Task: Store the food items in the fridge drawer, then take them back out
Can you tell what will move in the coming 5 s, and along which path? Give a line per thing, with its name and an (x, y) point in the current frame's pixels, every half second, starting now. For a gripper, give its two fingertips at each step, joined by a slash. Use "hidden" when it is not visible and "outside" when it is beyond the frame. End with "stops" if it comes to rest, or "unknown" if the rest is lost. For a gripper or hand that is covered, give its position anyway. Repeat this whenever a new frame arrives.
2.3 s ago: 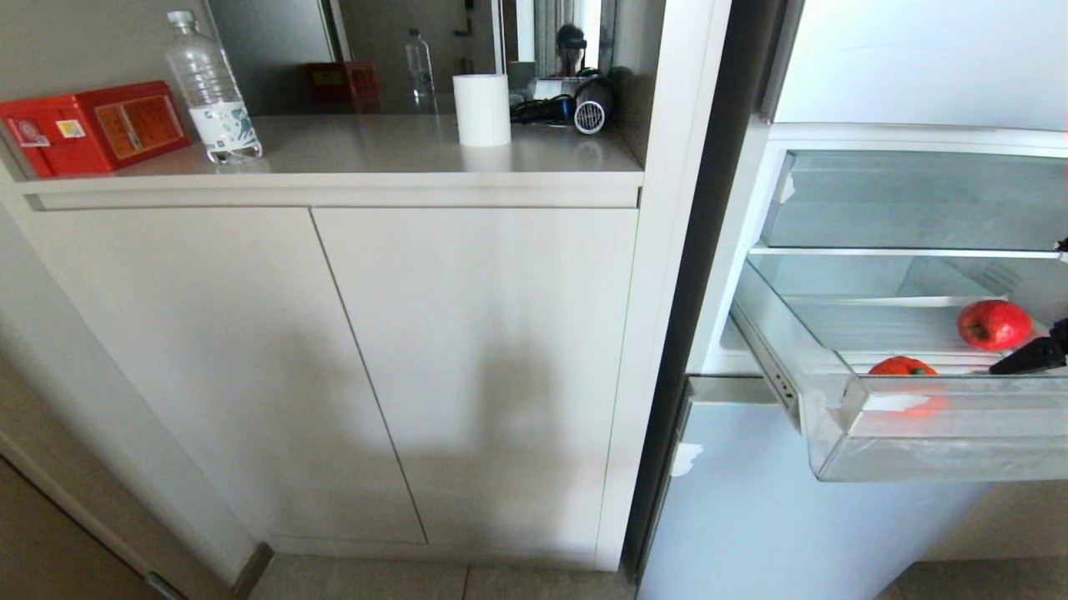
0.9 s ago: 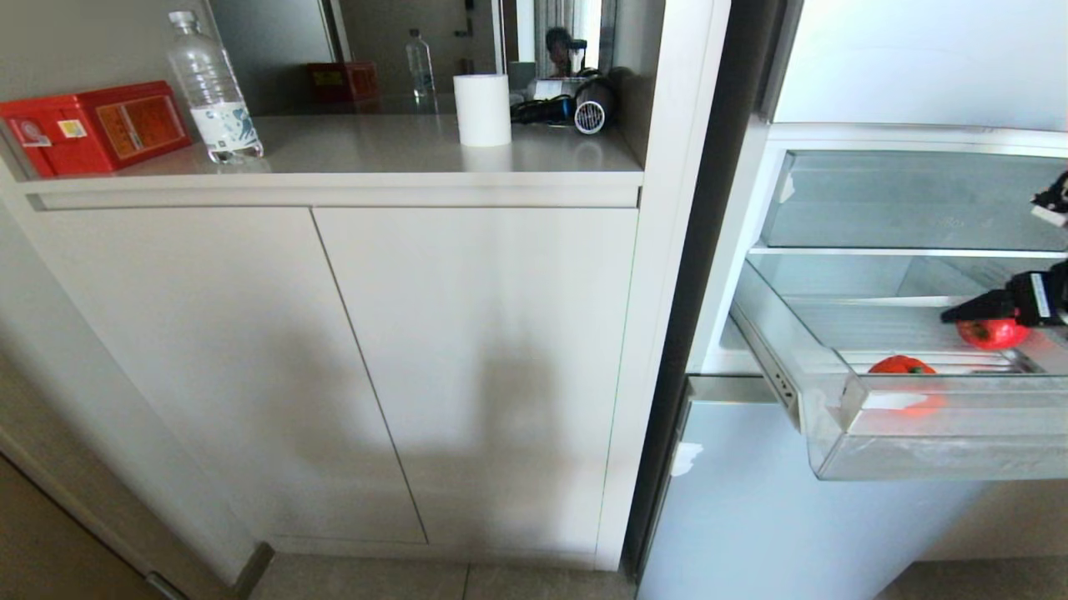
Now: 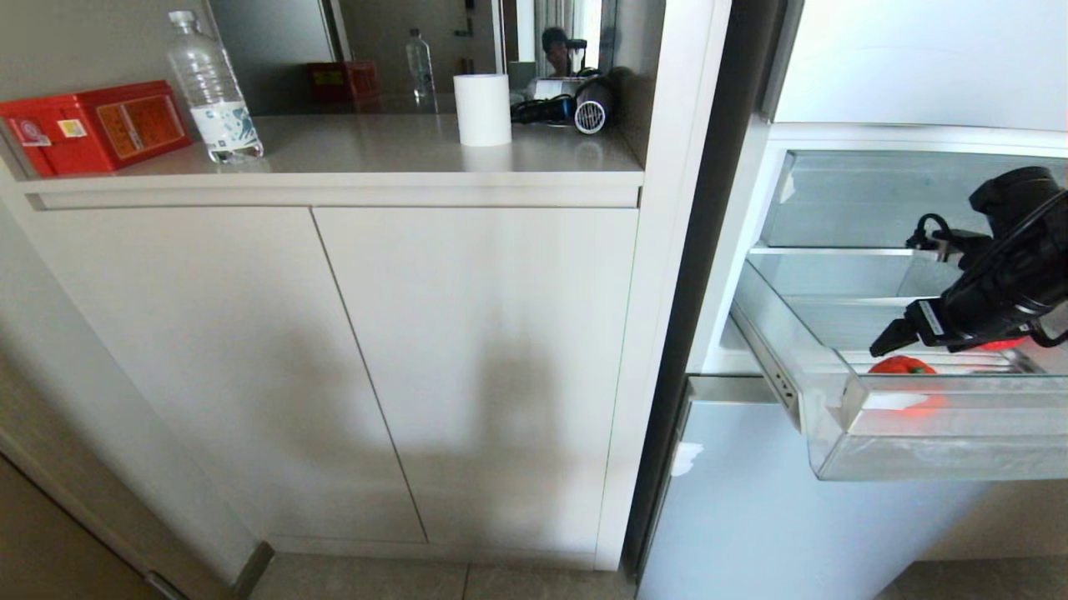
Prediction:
small orange pumpkin: (903, 387) (903, 387) (903, 387) (905, 386) (909, 381) (916, 347) hidden hidden hidden hidden hidden
red apple: (993, 325) hidden hidden hidden hidden hidden hidden hidden (974, 321) (830, 291) (686, 262)
robot's right gripper: (869, 346)/(947, 344) (860, 369)/(935, 368) (866, 381)/(941, 381) (866, 387)/(942, 388) (877, 391)/(930, 392) (881, 356)/(932, 358) (963, 316)/(1027, 319) outside outside outside outside

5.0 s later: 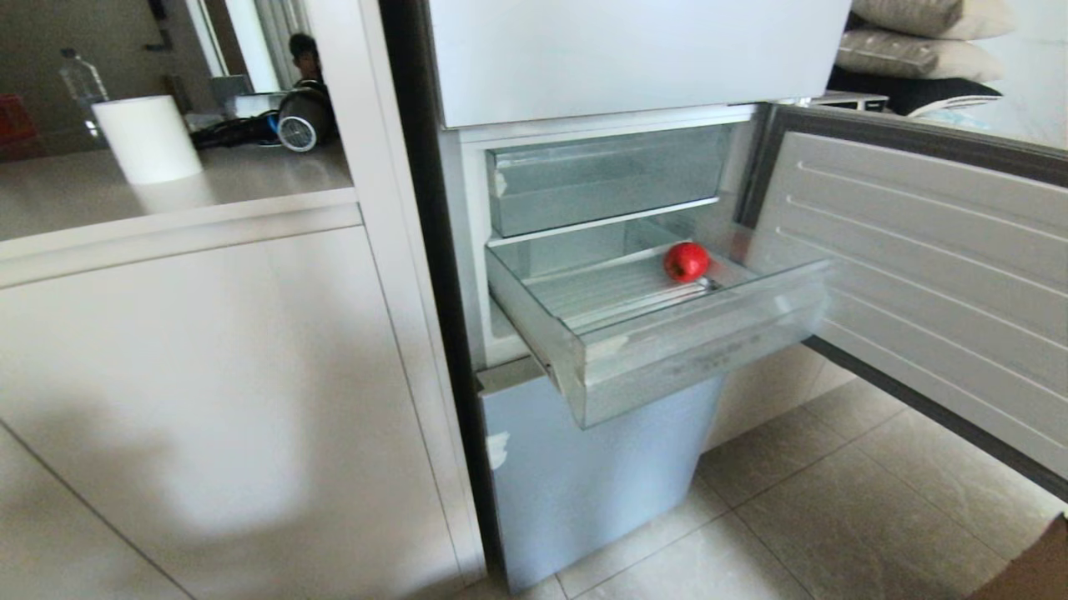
red apple: (686, 262) (671, 260) (657, 259) (647, 258) stops

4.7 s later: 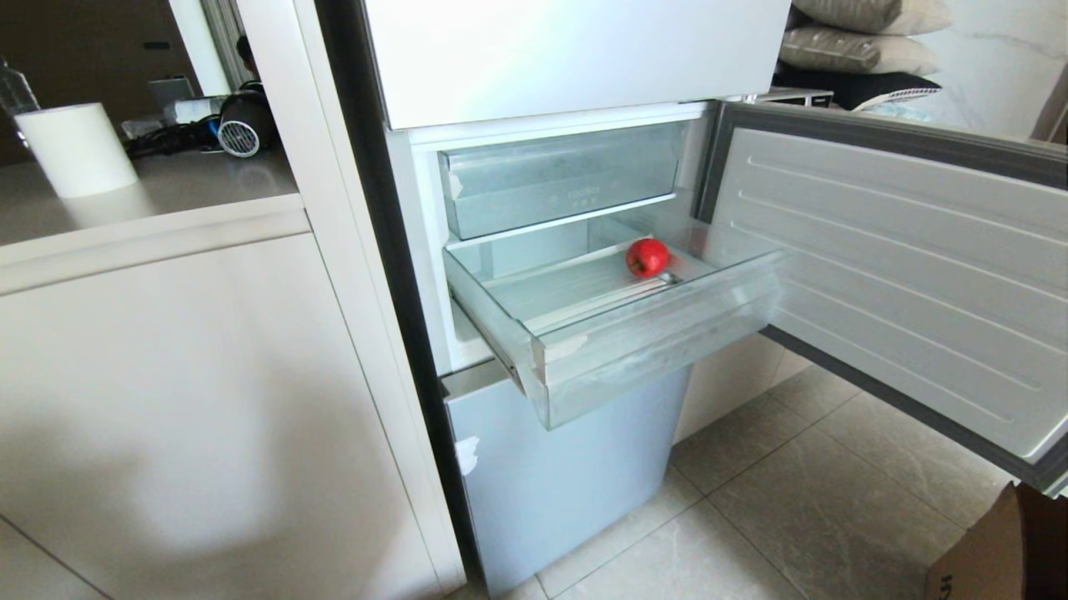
red apple: (647, 258) (647, 258) (647, 258) (647, 258) (684, 263) (812, 283) (909, 304) (961, 315) stops
robot's right gripper: outside outside outside outside (1053, 424)/(1055, 424) outside outside outside (1041, 271)/(1043, 272) (1009, 264)/(1011, 264) (990, 275)/(991, 275)

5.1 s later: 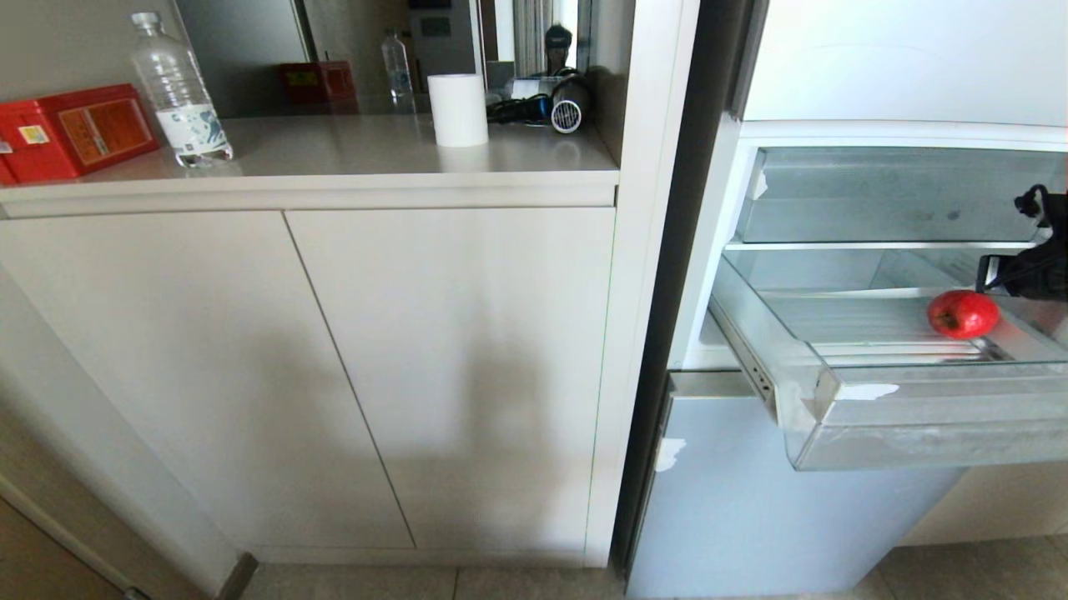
red apple: (961, 315) (961, 315) (961, 315) (962, 317) (964, 318) (966, 321) (976, 323) (976, 323) (977, 325) (977, 331) (961, 330)
robot's right gripper: (989, 275)/(991, 276) (980, 286)/(981, 286) (987, 296)/(989, 296) (1001, 276)/(1003, 276) (971, 285)/(973, 286) (979, 303)/(981, 304) (1006, 259)/(1008, 260) (999, 277)/(1001, 277) (983, 298)/(984, 298) (991, 303)/(993, 303) (991, 284)/(993, 285)

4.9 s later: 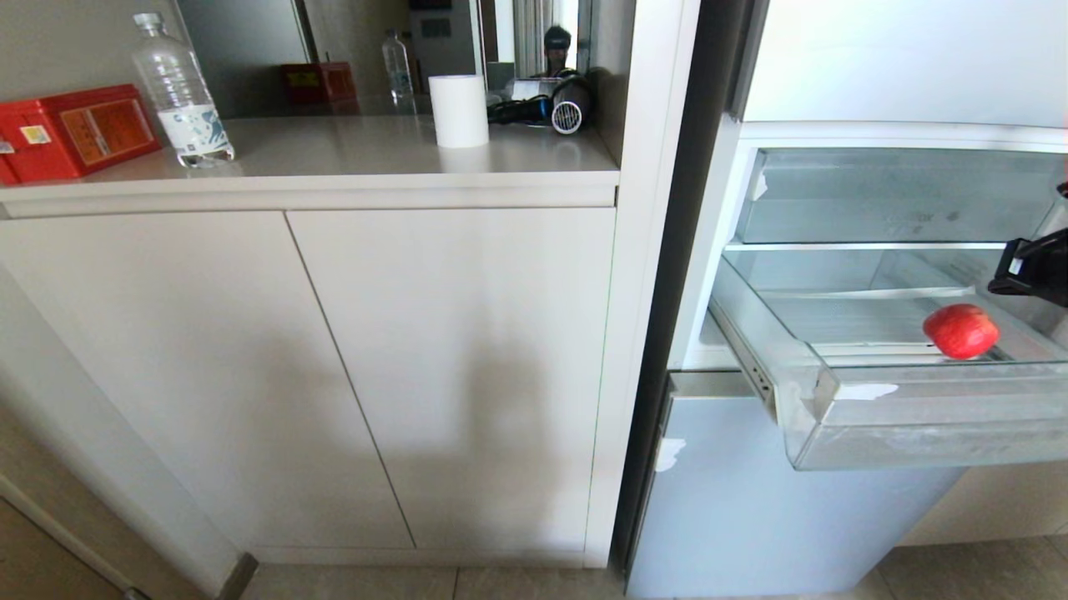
red apple: (961, 330) (961, 330) (961, 330) (961, 330) (961, 330) (961, 330) (964, 329) (981, 296) (1035, 268) (1066, 255) hidden
robot's right gripper: (992, 283)/(994, 284) (976, 279)/(1005, 291) (965, 283)/(1027, 303) (936, 307)/(1005, 331) (928, 312)/(1000, 337) (925, 316)/(999, 341) (935, 319)/(989, 337) (949, 283)/(1002, 304) (996, 248)/(1057, 272) outside outside

